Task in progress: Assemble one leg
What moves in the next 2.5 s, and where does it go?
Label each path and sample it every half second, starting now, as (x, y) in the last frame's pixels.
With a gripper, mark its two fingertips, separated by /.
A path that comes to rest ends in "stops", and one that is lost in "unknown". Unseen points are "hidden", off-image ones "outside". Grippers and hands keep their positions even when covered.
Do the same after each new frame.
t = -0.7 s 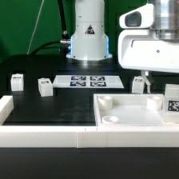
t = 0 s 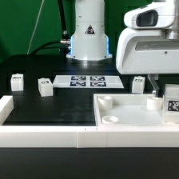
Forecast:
gripper: (157, 97)/outside (165, 97)/outside (164, 96)/outside (169, 95)/(177, 99) (173, 94)/(175, 100) (171, 92)/(177, 103)

